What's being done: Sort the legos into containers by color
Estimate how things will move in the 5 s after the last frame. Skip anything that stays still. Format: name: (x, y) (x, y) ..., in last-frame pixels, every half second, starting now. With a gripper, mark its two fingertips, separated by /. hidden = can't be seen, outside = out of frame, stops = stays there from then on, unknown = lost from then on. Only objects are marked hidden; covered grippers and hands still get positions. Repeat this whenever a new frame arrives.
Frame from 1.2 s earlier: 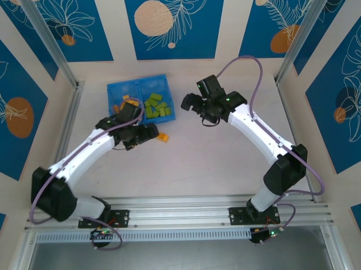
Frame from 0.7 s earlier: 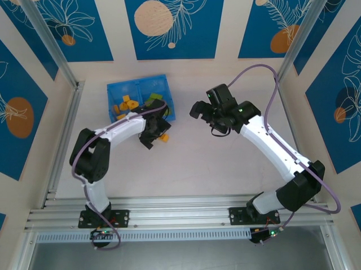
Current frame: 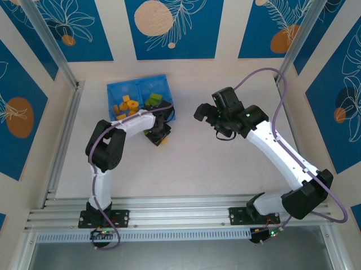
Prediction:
orange lego brick: (161, 139) (154, 128) (126, 105) (124, 108) (126, 111) stops
robot's left gripper: (159, 143)/(164, 137) (154, 133)/(158, 129) (116, 102)/(121, 98) (117, 97)/(126, 91) (111, 115)/(123, 111) (101, 147)/(122, 147) (103, 150)/(125, 151) (103, 151)/(125, 152) (104, 152)/(126, 152) stops
robot's right gripper: (200, 115)/(219, 126) (186, 121)/(204, 129) (181, 118)/(199, 126) (177, 117)/(196, 124) (154, 127)/(174, 126) (141, 134)/(159, 127) (144, 131)/(156, 128) (148, 134)/(159, 131) (144, 136)/(162, 134) (141, 136)/(159, 134) (147, 137)/(157, 135)

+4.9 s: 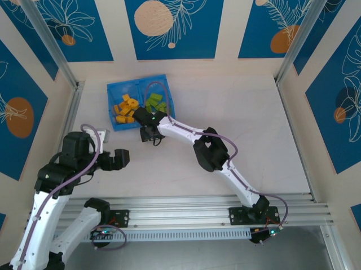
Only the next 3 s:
robot's left gripper: (107, 153)/(127, 153) (110, 150)/(130, 152) (110, 146)/(130, 148) (100, 144)/(122, 145) (96, 146)/(118, 147) (106, 142)/(125, 142) (110, 131)/(129, 132)
robot's right gripper: (147, 137)/(157, 135) (147, 121)/(158, 120) (148, 86)/(158, 87) (143, 79)/(159, 81) (201, 100)/(223, 99) (238, 132)/(257, 137) (228, 130)/(246, 130)

